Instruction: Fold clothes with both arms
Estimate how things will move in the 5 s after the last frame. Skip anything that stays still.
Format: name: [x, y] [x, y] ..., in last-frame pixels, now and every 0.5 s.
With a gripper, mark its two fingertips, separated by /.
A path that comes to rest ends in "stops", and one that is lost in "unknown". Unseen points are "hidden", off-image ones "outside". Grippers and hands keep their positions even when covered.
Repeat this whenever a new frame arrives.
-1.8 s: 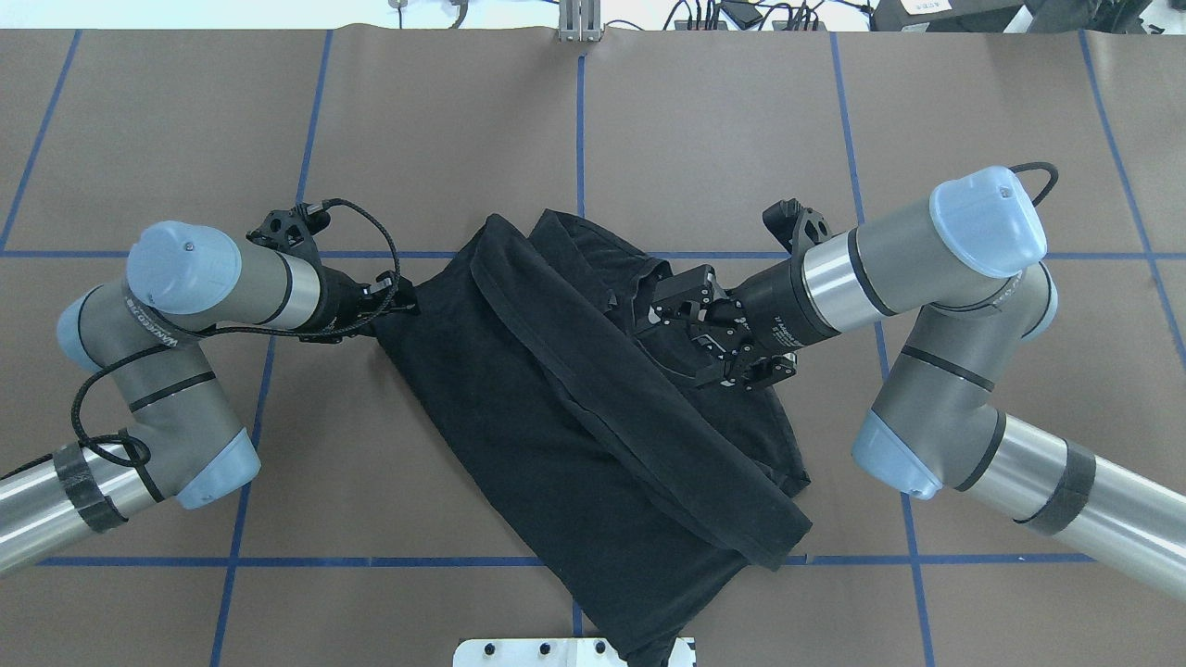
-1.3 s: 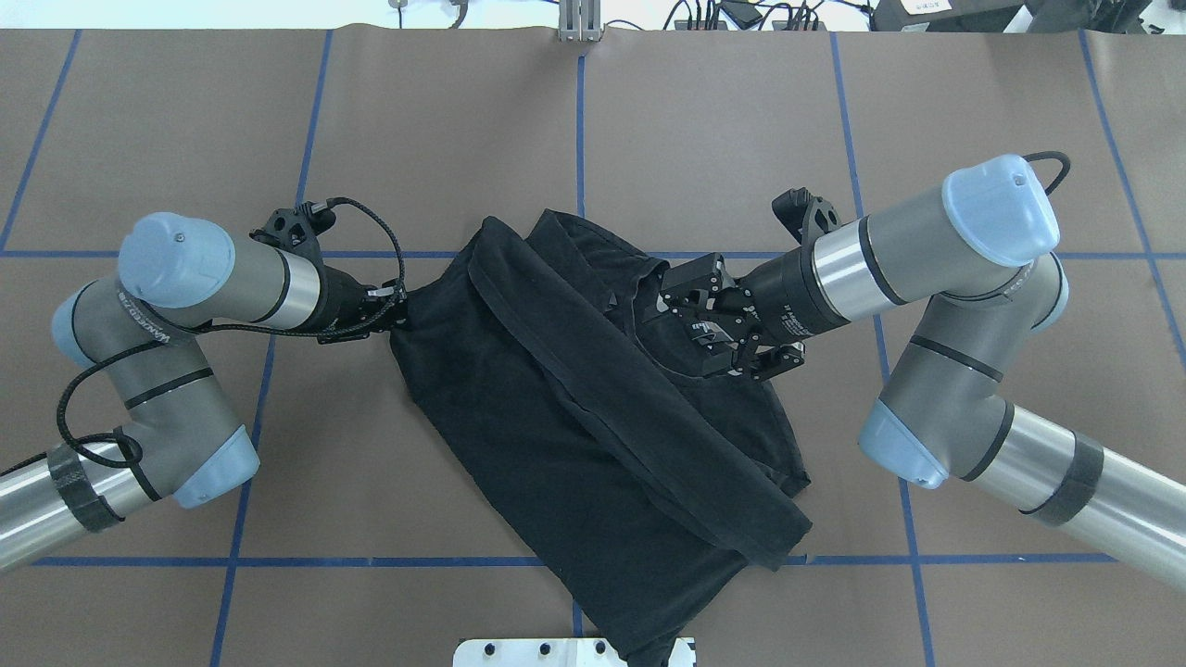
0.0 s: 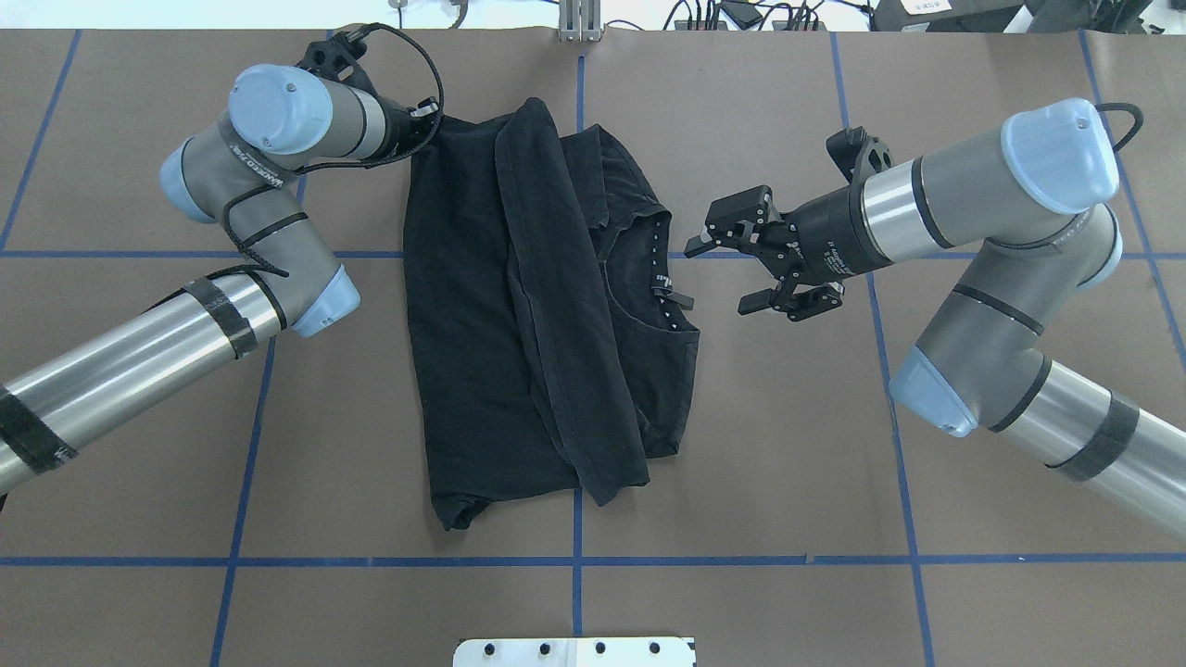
robot's left gripper: [429, 144]/[431, 142] [429, 125]/[432, 124] [407, 108]/[430, 94] [339, 136]/[390, 106] [303, 167]/[355, 140] [291, 179]/[343, 154] stops
robot's right gripper: [688, 252]/[737, 304] [690, 252]/[739, 303] [689, 253]/[740, 296] [640, 230]/[702, 261] [564, 228]/[631, 243] [518, 219]/[582, 225] [510, 218]/[555, 217] [500, 212]/[550, 207] [495, 217]/[543, 210] [514, 213]/[524, 211] [532, 188]/[533, 187]

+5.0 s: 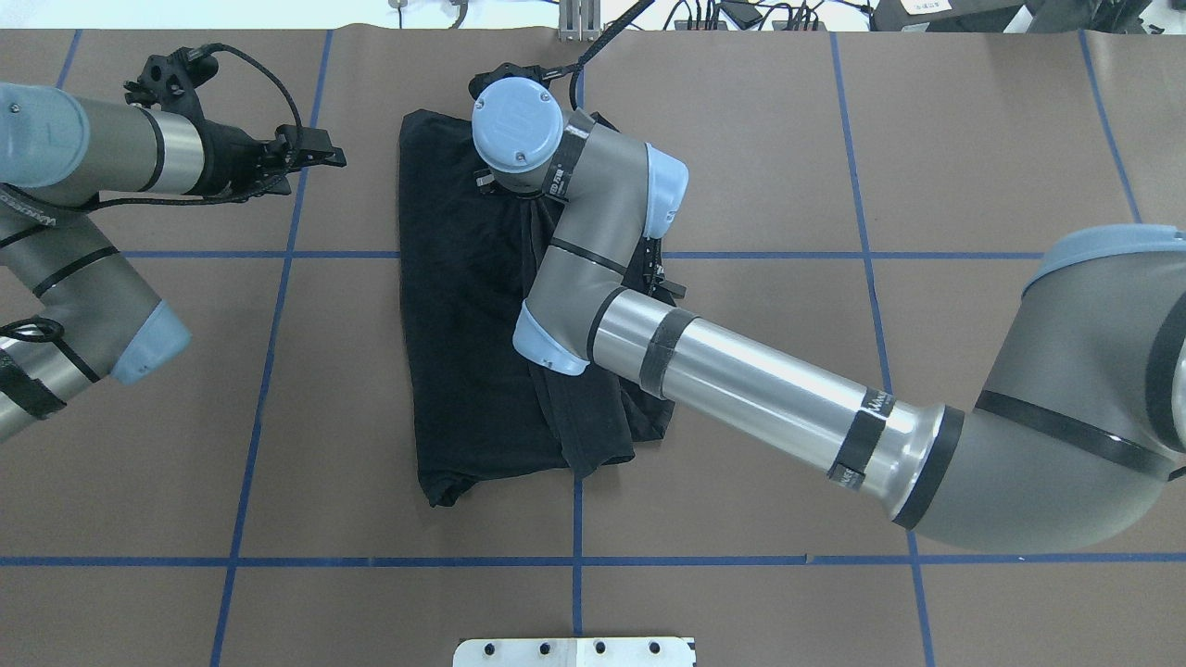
black t-shirt: [537, 293] [556, 276] [571, 266] [587, 256] [587, 256] [587, 256] [587, 256] [587, 256] [591, 254] [596, 254] [600, 257]
robot's left gripper: [291, 185]/[342, 160] [294, 185]/[345, 159] [295, 185]/[346, 159] [309, 185]/[360, 159] [372, 236]/[421, 206] [379, 253]/[429, 223] stops
robot's right gripper: [534, 187]/[535, 187] [632, 173]/[633, 173] [686, 162]/[688, 161] [647, 182]/[692, 174] [653, 242]/[723, 237] [590, 340]/[660, 326] [579, 376]/[643, 360] [601, 376]/[633, 368] [627, 361]/[630, 360] [718, 367]/[721, 366] [718, 391]/[743, 384]

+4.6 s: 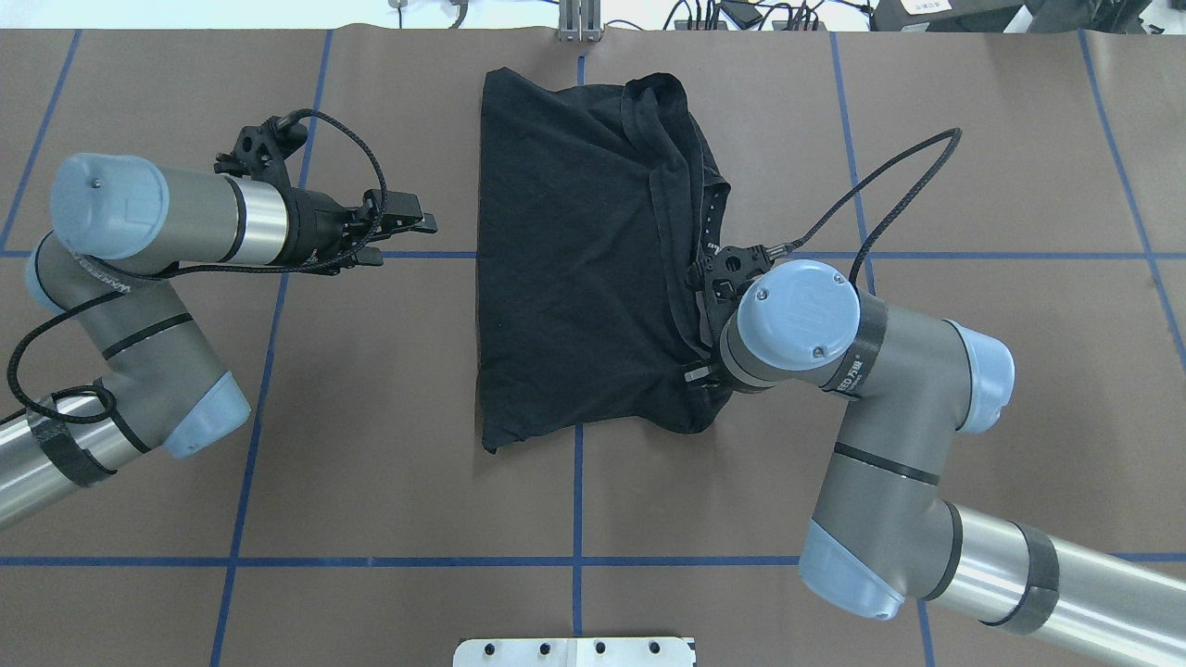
robot's left gripper: [383, 256]/[433, 227] [386, 257]/[436, 227] [402, 274]/[452, 244] [455, 357]/[505, 326] [471, 416]/[522, 388] [504, 421]/[522, 410] [517, 420]/[518, 419] stops
robot's right gripper: [724, 372]/[727, 372] [714, 393]/[750, 383] [694, 385]/[762, 369] [676, 351]/[747, 350] [676, 344]/[747, 347] [679, 346]/[750, 348] [671, 349]/[741, 361] [634, 349]/[698, 373] [638, 358]/[702, 383] [651, 374]/[714, 398] [658, 379]/[709, 399]

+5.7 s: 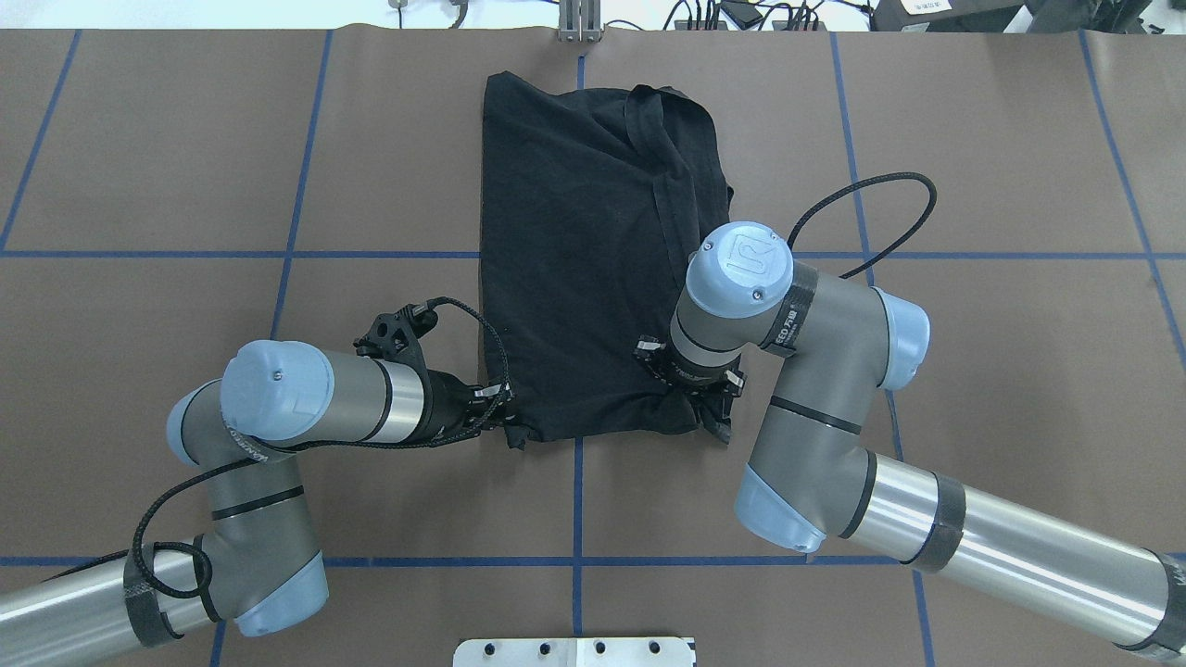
black t-shirt: [604, 261] [612, 297] [597, 360] [588, 369] [592, 317] [597, 306] [594, 301] stops
robot's left gripper: [517, 418]/[518, 418] [514, 442]/[515, 441] [531, 568]/[532, 568] [536, 557]/[537, 557] [485, 408]/[486, 407] [479, 297]/[480, 297] [465, 252]/[466, 252] [466, 245]/[467, 244] [449, 232]/[477, 205] [385, 205]/[429, 158] [349, 208]/[394, 160]
robot's right gripper: [675, 388]/[682, 391] [689, 420]/[697, 422] [690, 480]/[698, 482] [688, 429]/[696, 432] [674, 338]/[682, 342] [646, 265]/[654, 269] [625, 224]/[631, 227] [634, 219]/[642, 223] [625, 177]/[668, 199] [596, 190]/[661, 222] [562, 272]/[626, 297]

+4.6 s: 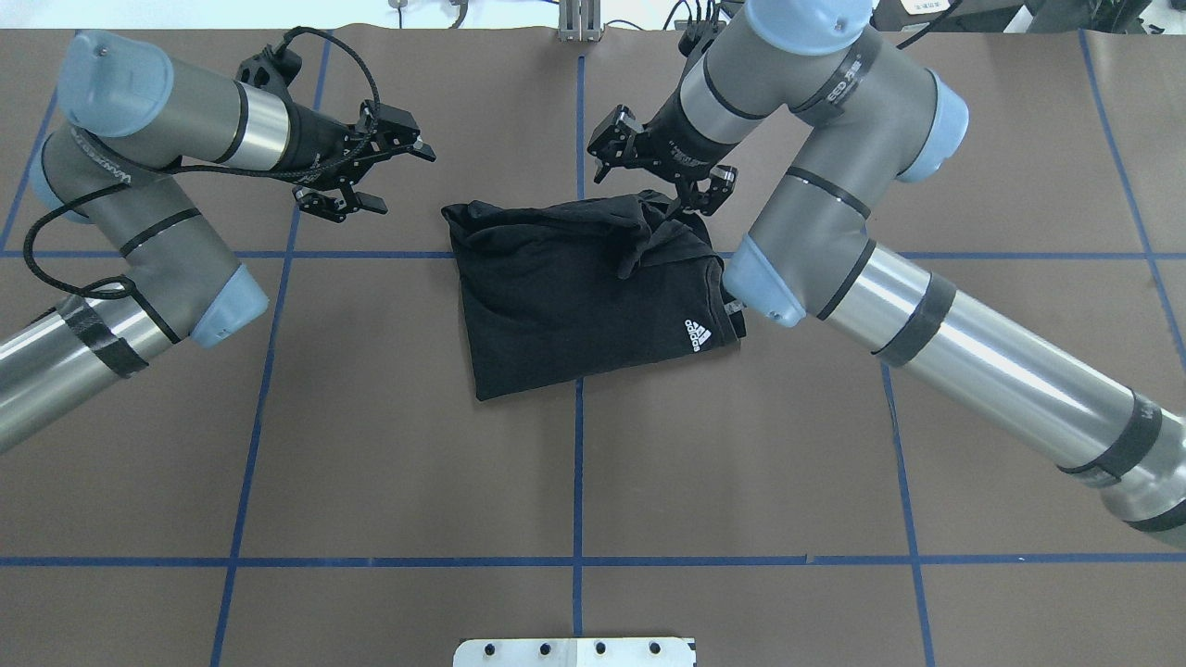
black t-shirt: [591, 293] [591, 293] [593, 288] [597, 275] [617, 242] stops
robot's left gripper: [377, 204]/[422, 156] [344, 210]/[389, 163] [332, 217]/[377, 170] [331, 218]/[376, 171] [330, 218]/[374, 172] [330, 217]/[374, 171] [297, 197]/[344, 157] [169, 157]/[220, 134] outside/[53, 132] outside outside
robot's right gripper: [585, 212]/[652, 243] [563, 273]/[625, 297] [594, 261]/[601, 262] [635, 211]/[635, 211] [680, 159]/[680, 159] [687, 136]/[687, 136] [727, 108]/[727, 108] [825, 116]/[855, 114] [968, 146]/[1041, 129] [1126, 204]/outside outside

